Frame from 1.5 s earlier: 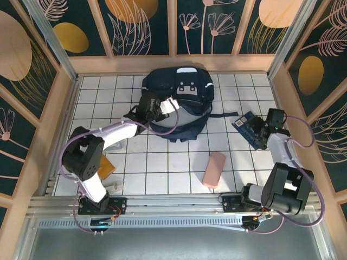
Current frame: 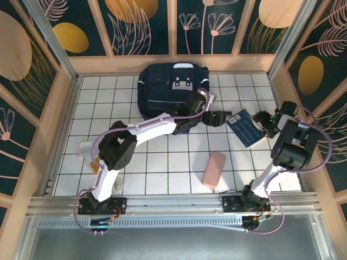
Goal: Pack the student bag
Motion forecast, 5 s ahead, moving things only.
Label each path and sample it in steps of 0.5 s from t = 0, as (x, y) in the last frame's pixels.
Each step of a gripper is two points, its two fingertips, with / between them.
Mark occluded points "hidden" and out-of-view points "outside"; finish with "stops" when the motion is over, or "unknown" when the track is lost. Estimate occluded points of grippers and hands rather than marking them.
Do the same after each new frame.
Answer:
blue book with yellow label: (246, 128) (232, 126) (219, 123) (216, 123) (215, 122) (215, 122) (216, 121) (221, 117) (216, 103) (207, 82) (211, 110)
robot's left gripper: (208, 112)/(224, 117) (206, 116)/(220, 120) (198, 127)/(209, 129) (199, 129)/(210, 129) (202, 130)/(209, 130) (202, 130)/(207, 130) (205, 126)/(208, 126) (214, 128)/(218, 128) (211, 124)/(212, 124) (193, 101)/(194, 101) (188, 124)/(189, 125)
robot's right gripper: (254, 120)/(264, 131) (230, 124)/(238, 133) (227, 135)/(233, 141) (227, 138)/(228, 139) (226, 138)/(226, 138) (226, 138)/(226, 138) (226, 138)/(226, 138) (224, 137)/(224, 137) (221, 131)/(226, 135) (229, 103)/(235, 114) (230, 97)/(235, 112)

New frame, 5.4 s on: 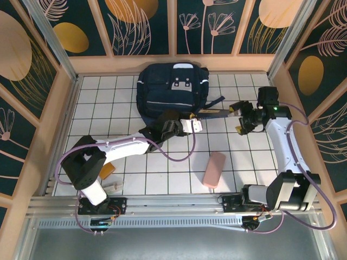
blue book with yellow label: (214, 114) (215, 116) (217, 103) (219, 87) (214, 82) (197, 103) (192, 123) (194, 128) (202, 125) (216, 119) (230, 114)
robot's left gripper: (193, 116)/(194, 117) (195, 117)/(196, 121) (198, 102)/(210, 115) (209, 96)/(215, 97) (206, 82)/(207, 82) (188, 103)/(190, 104) (186, 123)/(187, 125) (187, 126)/(188, 131) (172, 99)/(179, 119) (173, 109)/(173, 118) (171, 116)/(170, 121)
robot's right gripper: (230, 111)/(236, 127) (227, 116)/(227, 117) (239, 87)/(239, 87) (243, 74)/(243, 74) (231, 83)/(231, 82) (215, 109)/(226, 104) (203, 136)/(208, 121) (199, 136)/(200, 135) (216, 123)/(217, 123) (231, 118)/(232, 119) (232, 118)/(233, 118)

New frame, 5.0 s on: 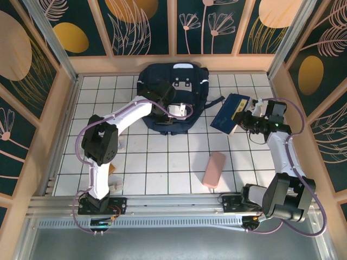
navy blue backpack: (173, 97) (173, 97) (173, 98) (175, 98) (176, 99) (178, 102) (181, 107) (184, 109) stops
blue book with yellow label: (230, 114) (230, 112) (228, 112) (218, 118) (208, 124) (192, 122) (177, 111) (179, 105) (182, 100) (181, 97) (180, 95)
robot's left gripper: (171, 116)/(170, 121) (174, 113)/(173, 123) (172, 118)/(171, 124) (172, 119)/(172, 119) (179, 97)/(179, 97) (180, 81)/(180, 82) (187, 80)/(187, 80) (184, 85)/(184, 85) (185, 87)/(185, 88) (189, 83)/(189, 83) (189, 81)/(190, 81)
robot's right gripper: (232, 118)/(233, 118) (232, 118)/(233, 118) (232, 115)/(233, 115) (231, 115)/(231, 116) (220, 120)/(220, 120) (199, 124)/(199, 125) (179, 109)/(179, 109) (177, 105)/(177, 106) (186, 103)/(186, 104) (186, 97)/(185, 98) (187, 99)/(186, 107)

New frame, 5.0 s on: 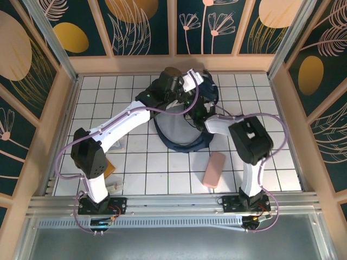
robot's left gripper: (189, 81)/(189, 81) (188, 82)/(193, 92) (146, 87)/(159, 97) (133, 120)/(141, 120) (138, 120)/(145, 118) (137, 116)/(144, 114) (140, 117)/(147, 119) (146, 119)/(153, 124) (151, 122)/(158, 126) (155, 122)/(160, 126) (161, 125)/(162, 127)
robot's right gripper: (186, 98)/(186, 107) (207, 110)/(211, 117) (215, 105)/(224, 108) (157, 115)/(165, 113) (148, 103)/(156, 102) (154, 106)/(159, 105) (158, 107)/(158, 107) (164, 98)/(164, 98) (167, 97)/(167, 97) (167, 100)/(167, 100) (162, 103)/(162, 103)

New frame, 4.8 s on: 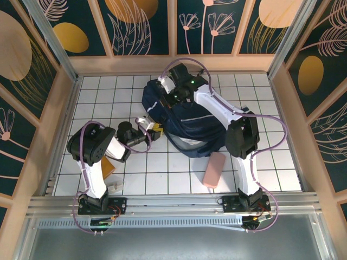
navy blue backpack: (189, 115) (188, 115) (185, 113) (181, 109) (178, 106) (178, 106) (178, 106) (180, 105) (185, 105) stops
robot's left gripper: (159, 125)/(162, 129) (160, 128)/(160, 128) (162, 131)/(162, 131) (173, 142)/(173, 142) (181, 140)/(183, 143) (152, 114)/(157, 113) (145, 126)/(150, 121) (153, 128)/(153, 128) (170, 120)/(170, 120) (176, 119)/(176, 119) (173, 119)/(173, 119)
robot's right gripper: (162, 103)/(162, 103) (163, 103)/(163, 103) (159, 103)/(159, 103) (152, 101)/(152, 101) (150, 97)/(153, 96) (177, 91)/(184, 89) (166, 121)/(174, 118) (159, 129)/(169, 126) (164, 134)/(173, 134) (179, 128)/(184, 129) (175, 125)/(184, 126)

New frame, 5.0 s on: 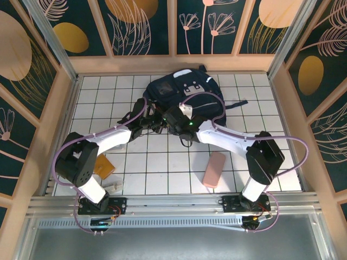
robot's left gripper: (173, 119)/(173, 119) (173, 120)/(173, 120) (171, 123)/(171, 123) (173, 124)/(173, 124) (173, 124)/(173, 123) (173, 126)/(173, 126) stops
robot's right gripper: (175, 125)/(183, 126) (178, 125)/(178, 125) (193, 125)/(193, 125) (171, 128)/(179, 130) (178, 124)/(186, 125) (180, 126)/(183, 126) (188, 128)/(194, 128) (179, 123)/(188, 124) (175, 128)/(184, 133) (176, 129)/(183, 135) (177, 131)/(181, 134)

